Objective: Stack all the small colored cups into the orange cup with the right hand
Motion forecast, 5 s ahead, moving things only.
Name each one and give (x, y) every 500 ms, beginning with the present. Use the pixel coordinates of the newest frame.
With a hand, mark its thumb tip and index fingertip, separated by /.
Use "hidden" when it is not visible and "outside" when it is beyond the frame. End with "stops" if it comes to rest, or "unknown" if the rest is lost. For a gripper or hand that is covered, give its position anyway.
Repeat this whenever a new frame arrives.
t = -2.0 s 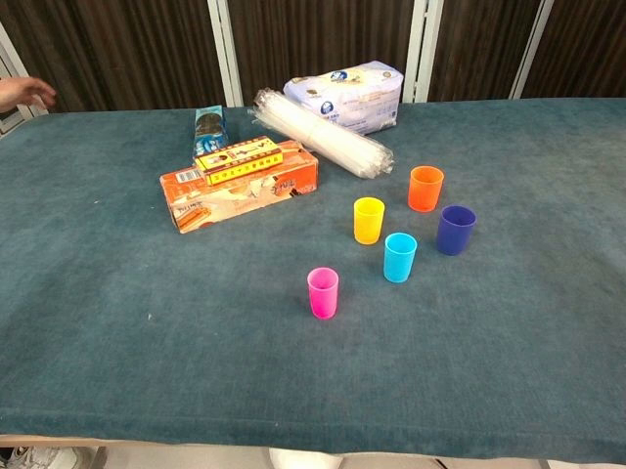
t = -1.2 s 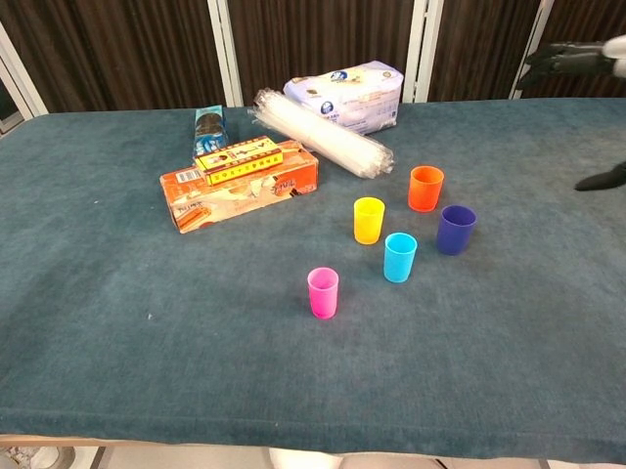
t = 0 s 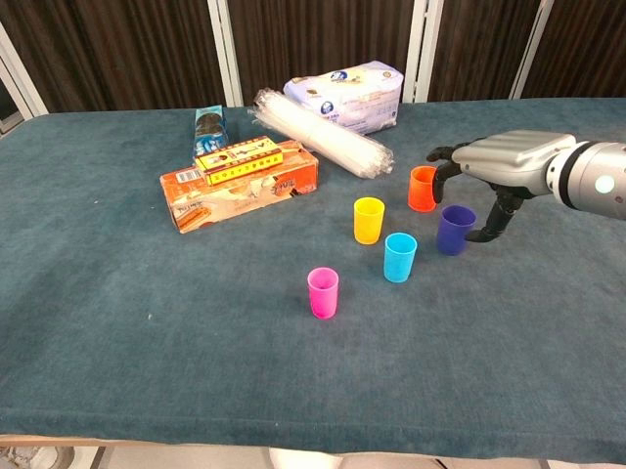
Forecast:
dark blue cup: (455, 231) (454, 223) (444, 125) (432, 154) (424, 187) hidden hidden (424, 187) stops
yellow cup: (368, 220) (368, 220) (368, 220) (368, 220) (368, 220) (368, 220) (369, 219) (390, 152) (431, 146) (425, 184) (425, 184)
right robot hand: (467, 236)/(437, 201) (460, 228)/(442, 200) (448, 131)/(437, 100) (436, 160)/(425, 134) (422, 181)/(394, 121) (386, 216)/(354, 167) (372, 224)/(356, 195) (390, 160)/(379, 134) (431, 151)/(423, 127) (426, 177)/(402, 126) (431, 211)/(381, 148)

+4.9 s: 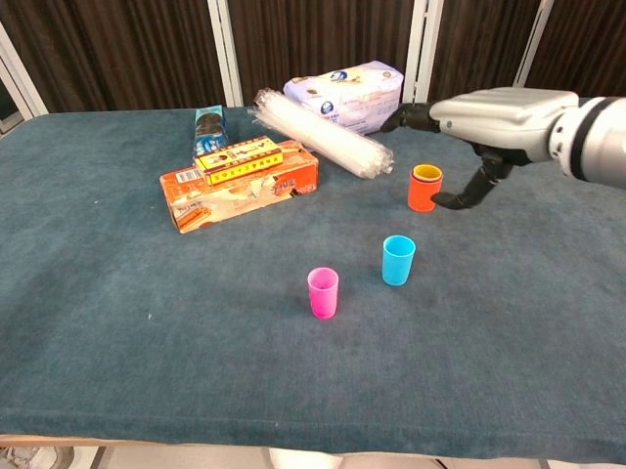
light blue cup: (397, 260) (397, 260) (395, 259) (404, 177) (433, 137) (429, 161) (425, 183) stops
pink cup: (323, 292) (323, 292) (323, 292) (323, 292) (323, 292) (323, 292) (323, 292) (323, 292) (323, 292) (331, 270) (370, 149)
right robot hand: (432, 197)/(381, 130) (427, 266)/(381, 221) (402, 266)/(380, 245) (408, 184)/(395, 158) (434, 143)/(426, 118) (428, 165)/(415, 133) (410, 197)/(377, 133) (372, 288)/(317, 226) (337, 301)/(308, 271) (340, 278)/(325, 250) (375, 157)/(368, 129)

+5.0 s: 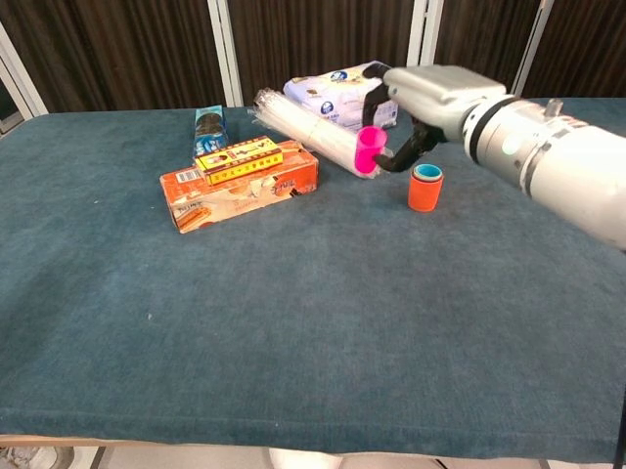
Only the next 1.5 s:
pink cup: (370, 149) (405, 149) (427, 155) (429, 165)
right robot hand: (375, 157)/(368, 129) (409, 155)/(403, 130) (433, 160)/(426, 137) (437, 169)/(427, 147)

